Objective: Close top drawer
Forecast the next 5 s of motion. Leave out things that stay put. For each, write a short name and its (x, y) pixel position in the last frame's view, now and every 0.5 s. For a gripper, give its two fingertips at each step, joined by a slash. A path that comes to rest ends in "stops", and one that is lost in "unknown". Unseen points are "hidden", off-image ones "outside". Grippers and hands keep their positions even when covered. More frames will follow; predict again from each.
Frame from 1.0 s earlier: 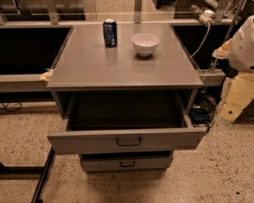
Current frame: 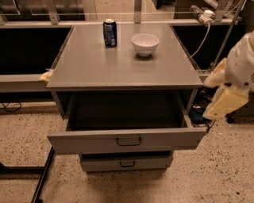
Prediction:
gray drawer with black handle: (127, 124) (127, 124) (127, 124) (127, 124) (127, 124) (127, 124) (127, 124) (127, 124) (127, 124) (127, 121) (126, 116)
robot gripper with yellow fingers: (204, 84)/(204, 116) (187, 124)/(188, 132) (174, 137)/(175, 140) (174, 143)/(175, 146) (173, 148)/(173, 151) (171, 150)/(172, 153) (172, 150)/(173, 153) (172, 145)/(172, 148) (172, 139)/(172, 142) (172, 134)/(172, 137) (170, 127)/(170, 130)

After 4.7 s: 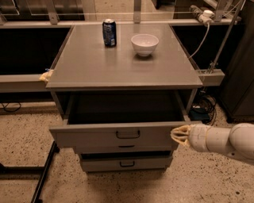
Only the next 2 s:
gray drawer with black handle: (127, 119) (126, 114) (126, 110) (125, 107) (125, 107)
robot gripper with yellow fingers: (171, 132)/(171, 135) (170, 125)/(170, 128) (166, 119)/(166, 122) (164, 116)/(164, 119) (165, 119)/(166, 121)

